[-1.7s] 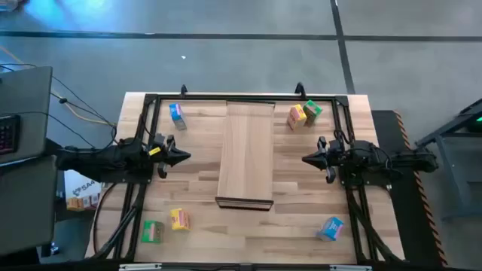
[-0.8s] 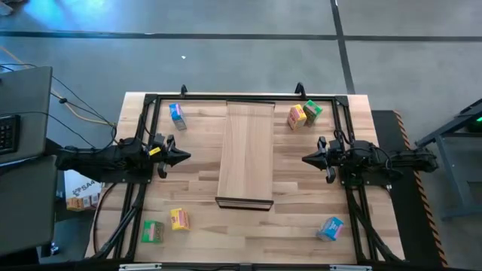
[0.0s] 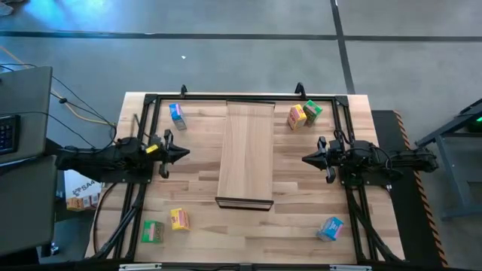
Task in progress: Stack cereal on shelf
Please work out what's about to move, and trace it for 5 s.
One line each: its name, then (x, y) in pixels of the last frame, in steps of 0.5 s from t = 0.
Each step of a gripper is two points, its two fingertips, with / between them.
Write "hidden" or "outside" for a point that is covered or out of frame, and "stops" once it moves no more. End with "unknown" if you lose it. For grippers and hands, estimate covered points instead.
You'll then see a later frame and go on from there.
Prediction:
blue cereal box: (178, 116) (178, 116) (178, 116) (178, 116) (178, 116) (178, 116) (178, 116) (184, 98) (194, 87) (225, 108) (237, 116)
robot's left gripper: (189, 151)/(189, 151) (174, 123)/(173, 124) (169, 108)/(179, 112) (169, 97)/(182, 97) (166, 108)/(179, 104) (171, 116)/(183, 112) (173, 119)/(184, 115) (181, 113)/(187, 112) (201, 86)/(207, 87) (229, 113)/(235, 116) (233, 118)/(239, 120)

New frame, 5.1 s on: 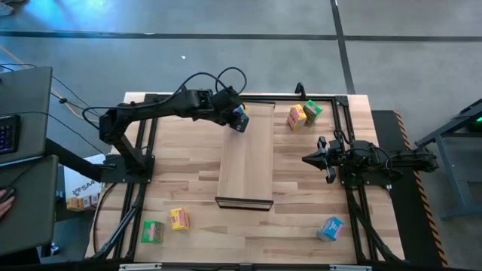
robot's left gripper: (233, 118)/(239, 121) (230, 113)/(239, 118) (228, 106)/(238, 112) (220, 95)/(229, 101) (215, 105)/(215, 105) (227, 113)/(227, 113) (231, 122)/(231, 122) (228, 120)/(228, 120) (219, 104)/(219, 104) (213, 101)/(213, 101) (209, 97)/(209, 97)
robot's right gripper: (303, 159)/(303, 159) (303, 159)/(303, 159) (303, 159)/(303, 159) (303, 159)/(303, 159) (303, 159)/(303, 159) (303, 159)/(303, 159) (303, 159)/(303, 159) (303, 159)/(303, 159) (303, 159)/(303, 159) (311, 135)/(311, 134) (326, 114)/(325, 113)

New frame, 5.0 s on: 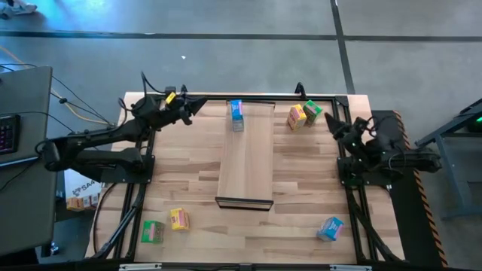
green cereal box: (311, 113) (311, 113) (311, 113) (311, 113) (311, 113) (311, 113) (314, 108) (316, 94) (290, 126) (264, 157) (265, 158)
robot's right gripper: (326, 114)/(325, 113) (305, 107)/(316, 109) (310, 102)/(324, 100) (308, 112)/(321, 106) (306, 116)/(317, 110) (309, 115)/(315, 111) (315, 111)/(320, 108) (319, 87)/(325, 84) (285, 131)/(288, 125) (270, 159)/(272, 152) (269, 163)/(270, 155)

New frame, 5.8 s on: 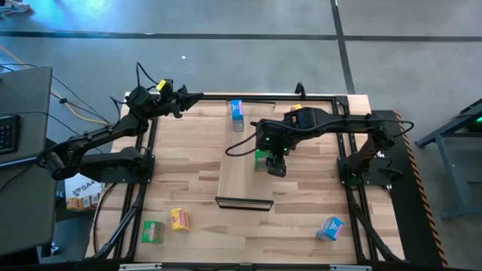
robot's right gripper: (266, 165)/(268, 153) (269, 159)/(270, 147) (287, 163)/(288, 152) (282, 186)/(282, 186) (273, 177)/(273, 177) (273, 164)/(273, 164) (272, 155)/(272, 155) (272, 148)/(272, 148) (276, 149)/(276, 149) (272, 155)/(272, 155) (270, 149)/(270, 149)

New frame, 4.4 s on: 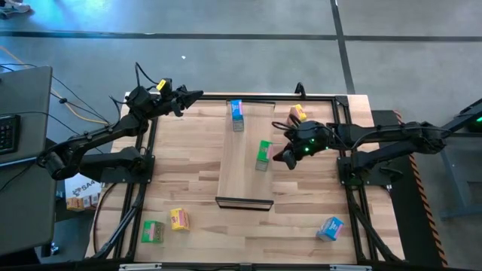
small orange box: hidden hidden hidden hidden hidden hidden hidden (478, 85) (451, 95) (444, 98) (444, 98)
robot's left gripper: (203, 92)/(203, 92) (203, 92)/(203, 92) (203, 92)/(203, 92) (202, 90)/(202, 90) (202, 90)/(202, 90) (203, 92)/(203, 92) (205, 96)/(205, 96) (220, 111)/(220, 111) (223, 111)/(223, 111) (206, 96)/(206, 96) (204, 96)/(204, 96)
robot's right gripper: (273, 158)/(273, 158) (270, 149)/(270, 149) (274, 144)/(274, 144) (268, 109)/(268, 109) (250, 118)/(250, 118) (244, 119)/(244, 119) (244, 121)/(244, 121) (244, 122)/(244, 122) (244, 123)/(244, 123) (274, 112)/(274, 112) (291, 120)/(291, 120)

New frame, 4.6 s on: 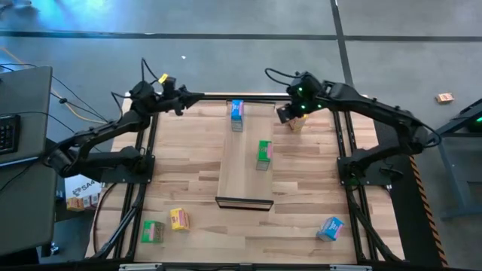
robot's right gripper: (280, 114)/(280, 114) (293, 122)/(293, 122) (295, 120)/(298, 120) (290, 115)/(296, 115) (290, 126)/(297, 127) (317, 173)/(328, 174) (327, 221)/(340, 223) (332, 232)/(346, 232) (327, 228)/(339, 226) (341, 242)/(338, 228) (344, 233)/(336, 221)

